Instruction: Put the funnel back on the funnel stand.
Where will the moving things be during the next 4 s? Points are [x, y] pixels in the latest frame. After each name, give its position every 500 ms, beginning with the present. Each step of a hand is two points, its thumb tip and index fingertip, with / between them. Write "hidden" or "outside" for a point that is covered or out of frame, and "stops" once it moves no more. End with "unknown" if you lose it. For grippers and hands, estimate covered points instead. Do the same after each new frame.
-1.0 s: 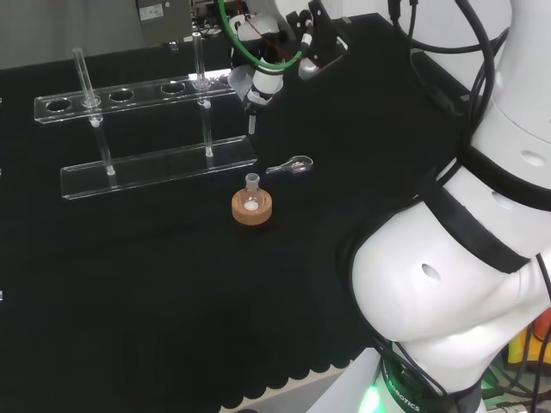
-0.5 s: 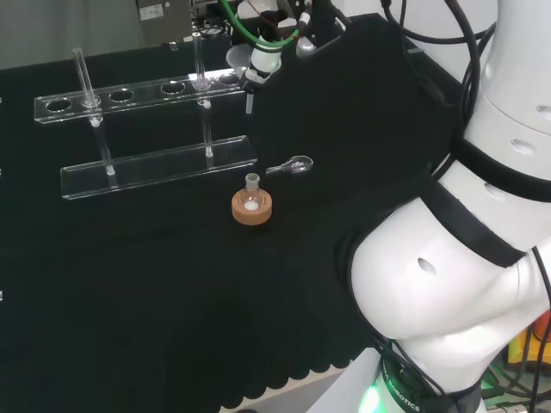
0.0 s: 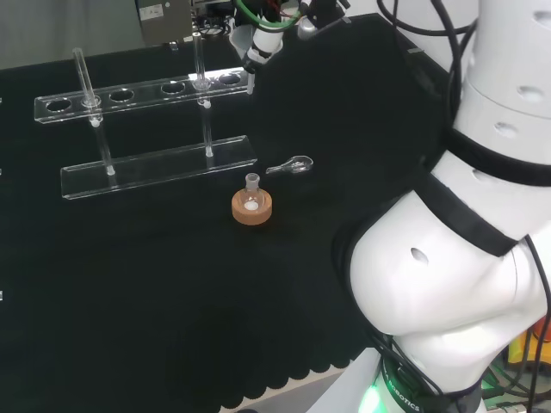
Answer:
translucent plastic funnel: [247, 50] [238, 31] [235, 31] [232, 43] [230, 54] [228, 66] [228, 72] stops
five-fingered robot hand: [250, 68]/[244, 52] [242, 47]/[235, 33] [238, 47]/[232, 33] [234, 57]/[229, 42] [232, 63]/[226, 46] [230, 69]/[224, 49] [226, 73]/[218, 42] [231, 73]/[220, 34] [237, 74]/[225, 33]

